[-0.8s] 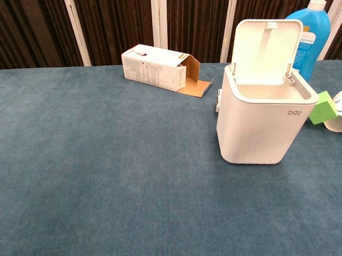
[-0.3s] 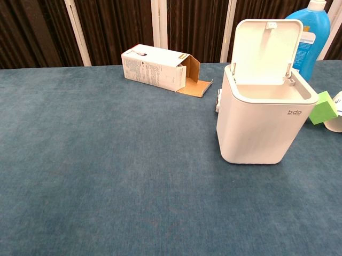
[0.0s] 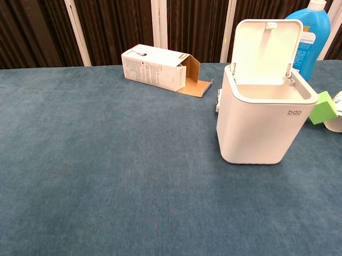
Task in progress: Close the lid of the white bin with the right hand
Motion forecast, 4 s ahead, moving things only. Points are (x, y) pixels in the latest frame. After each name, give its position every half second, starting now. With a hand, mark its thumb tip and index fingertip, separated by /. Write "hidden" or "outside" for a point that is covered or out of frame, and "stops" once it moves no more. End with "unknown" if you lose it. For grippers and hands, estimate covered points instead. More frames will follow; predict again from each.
white bin lid: (265, 52) (265, 52) (265, 52) (265, 52) (269, 57) (271, 68) (270, 78) (269, 83) (269, 84)
right robot hand: outside outside outside (313, 20)/(285, 21) (312, 39)/(281, 36) (316, 63)/(281, 62) (314, 90)/(279, 81) (309, 107)/(274, 92) (314, 80)/(278, 57)

